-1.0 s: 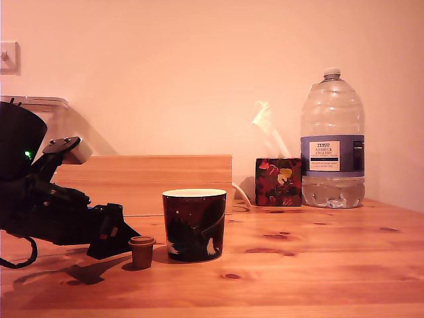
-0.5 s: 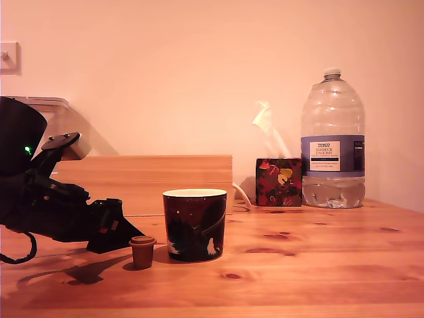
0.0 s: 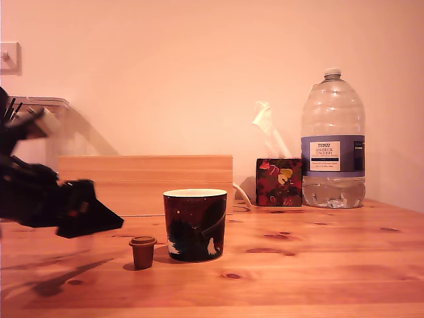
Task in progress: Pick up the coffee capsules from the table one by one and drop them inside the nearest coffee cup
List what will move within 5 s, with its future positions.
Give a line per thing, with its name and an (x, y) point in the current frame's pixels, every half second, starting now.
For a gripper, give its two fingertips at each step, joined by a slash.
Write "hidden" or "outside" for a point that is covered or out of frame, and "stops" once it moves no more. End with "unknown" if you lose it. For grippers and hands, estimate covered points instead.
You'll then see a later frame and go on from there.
brown coffee capsule: (142, 252) (142, 252) (142, 252) (142, 252) (142, 252) (141, 250) (140, 248) (145, 223) (160, 163) (182, 141) (189, 171)
black robot gripper: (122, 225)/(123, 220) (127, 240)/(121, 229) (126, 243)/(117, 231) (133, 249)/(124, 236) (155, 261)/(146, 246) (159, 262)/(152, 248) (156, 257)/(150, 247) (160, 232)/(155, 224) (175, 174)/(169, 167) (196, 151)/(190, 148) (201, 183)/(195, 181)

